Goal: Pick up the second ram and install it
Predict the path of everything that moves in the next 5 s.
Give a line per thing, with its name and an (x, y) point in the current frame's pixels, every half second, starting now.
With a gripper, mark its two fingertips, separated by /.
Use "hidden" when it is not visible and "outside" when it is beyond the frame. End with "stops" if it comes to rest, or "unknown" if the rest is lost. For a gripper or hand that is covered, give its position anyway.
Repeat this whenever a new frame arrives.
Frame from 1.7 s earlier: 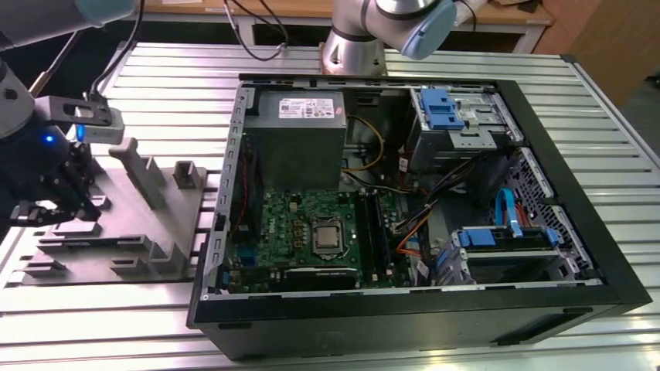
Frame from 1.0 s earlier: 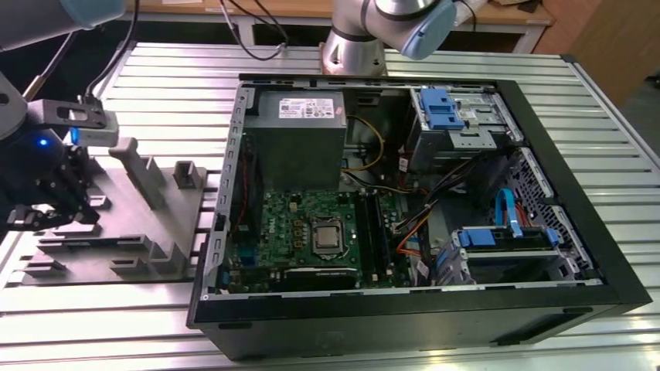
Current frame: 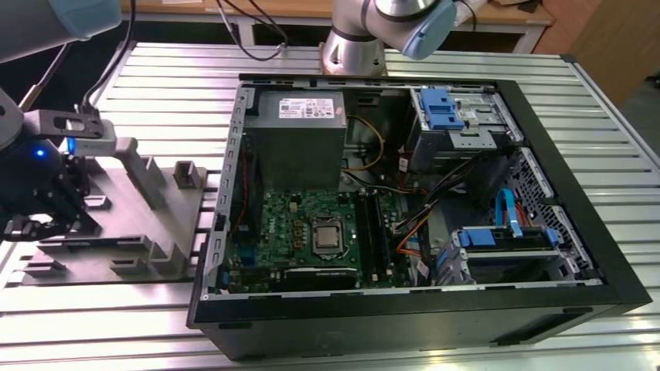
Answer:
gripper: (90, 229)/(90, 229) (90, 231)/(90, 231) (84, 231)/(84, 232) (83, 235)/(83, 235) (84, 235)/(84, 235) (84, 235)/(84, 235) (85, 234)/(83, 237) (87, 228)/(80, 243) stops

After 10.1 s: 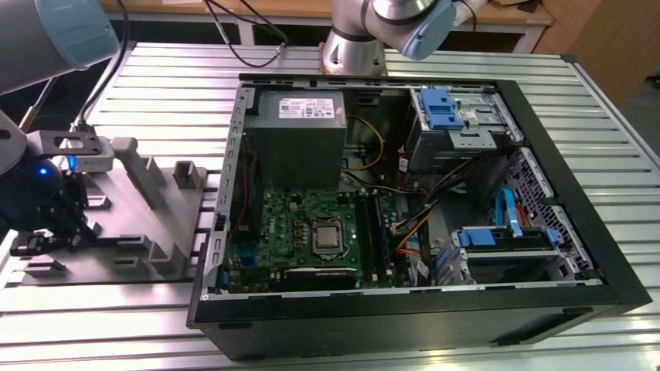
RAM stick: (93, 244) (93, 244) (93, 244) (93, 244) (90, 242) (87, 239) (85, 236) (80, 232) (74, 228) (68, 221) (62, 215)
gripper: (90, 239)/(88, 243) (90, 240)/(89, 241) (90, 240)/(90, 241) (90, 240)/(90, 241) (88, 239)/(88, 239) (86, 236)/(85, 237) (83, 233)/(82, 234) (77, 229)/(77, 230) (72, 224)/(72, 225) (65, 217)/(65, 219) (59, 211)/(58, 212)

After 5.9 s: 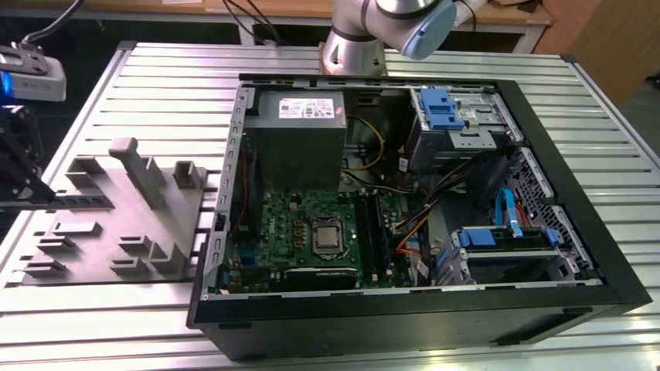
RAM stick: (52, 203) (45, 196) (38, 191) (32, 185) (26, 180) (20, 174) (14, 168) (9, 162) (5, 155) (2, 149) (0, 146)
gripper: (46, 199)/(45, 200) (39, 193)/(39, 193) (33, 187)/(33, 188) (25, 182)/(24, 183) (16, 175)/(15, 176) (10, 170)/(10, 171) (4, 164)/(3, 165) outside outside outside outside

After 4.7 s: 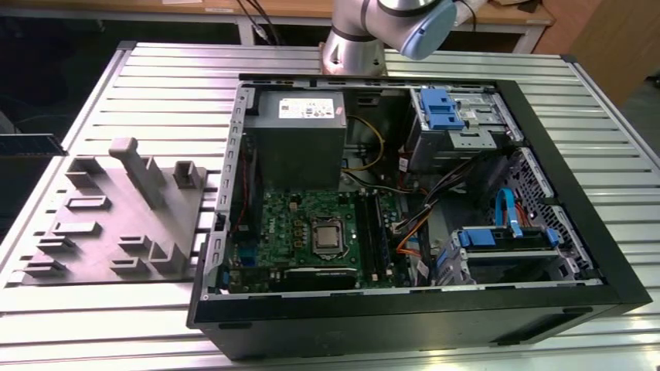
RAM stick: (0, 146) (0, 145) (0, 145) (8, 144) (21, 144) (35, 144) (49, 144) (70, 144) (90, 144) (110, 144) (131, 144)
gripper: outside outside outside outside (5, 139)/(4, 140) (24, 139)/(23, 140) (45, 139)/(44, 140) (66, 139)/(65, 140) (86, 139)/(86, 140) (108, 139)/(107, 140) (131, 139)/(130, 140)

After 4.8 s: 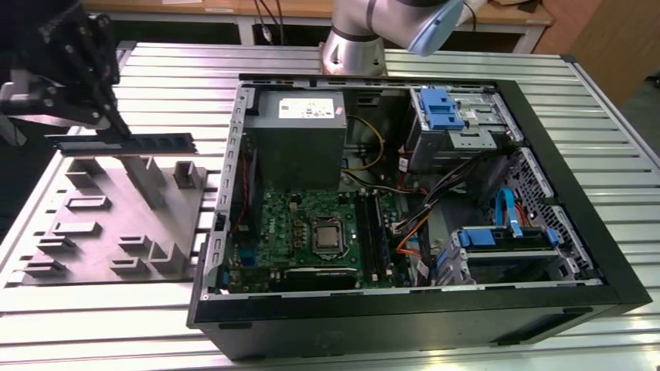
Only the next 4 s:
RAM stick: (122, 144) (146, 144) (170, 144) (194, 144) (217, 144) (241, 144) (263, 145) (285, 145) (301, 145)
gripper: (121, 139)/(121, 140) (145, 139)/(145, 140) (169, 139)/(169, 141) (193, 140)/(193, 141) (217, 140)/(217, 141) (240, 140)/(240, 141) (263, 140)/(263, 141) (286, 140)/(286, 141) (299, 140)/(299, 141)

